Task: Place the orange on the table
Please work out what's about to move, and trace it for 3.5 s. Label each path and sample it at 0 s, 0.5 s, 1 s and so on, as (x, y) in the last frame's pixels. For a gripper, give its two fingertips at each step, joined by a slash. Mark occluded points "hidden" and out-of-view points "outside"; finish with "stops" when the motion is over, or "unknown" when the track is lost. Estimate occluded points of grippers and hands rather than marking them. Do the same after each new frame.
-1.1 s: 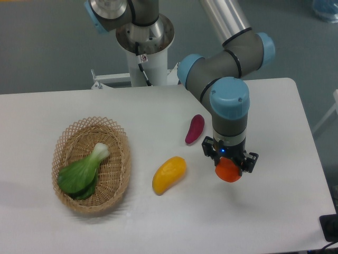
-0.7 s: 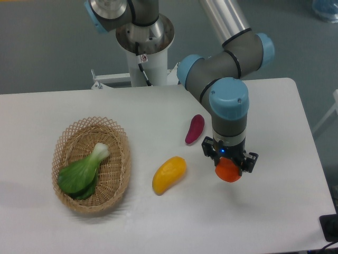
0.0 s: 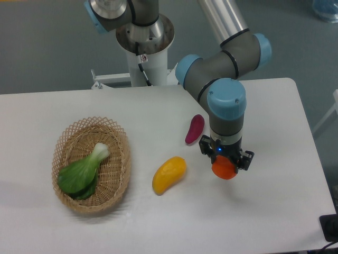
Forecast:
orange: (224, 167) (212, 157) (188, 147) (176, 147) (175, 144) stops
gripper: (237, 171)/(217, 163) (228, 164)/(209, 156) (196, 148)/(179, 139) (185, 147)/(166, 136) (188, 151)/(165, 138) (217, 161)/(189, 150) (249, 169)/(218, 158) (255, 171)/(225, 157)

